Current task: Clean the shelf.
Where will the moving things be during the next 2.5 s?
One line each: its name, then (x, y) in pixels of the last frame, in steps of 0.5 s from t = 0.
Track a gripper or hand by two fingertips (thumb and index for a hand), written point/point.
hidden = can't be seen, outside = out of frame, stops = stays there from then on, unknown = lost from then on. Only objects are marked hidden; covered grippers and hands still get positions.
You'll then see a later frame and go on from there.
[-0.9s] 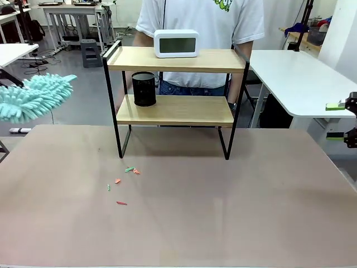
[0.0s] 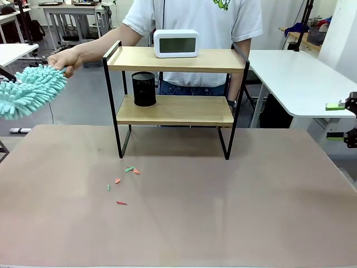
turquoise fluffy duster: (31, 92) (33, 92) (60, 68) (114, 13) (139, 32) (138, 32)
hand on the left: (56, 69)/(50, 65) (59, 68)/(52, 65) (82, 62)/(77, 60) (119, 41)/(112, 40) (152, 73)/(156, 76) (148, 73)/(154, 75)
robot's left gripper: (36, 91)/(35, 97) (36, 82)/(34, 106) (49, 83)/(48, 111) (79, 105)/(80, 133) (83, 109)/(85, 137) (82, 108)/(84, 136)

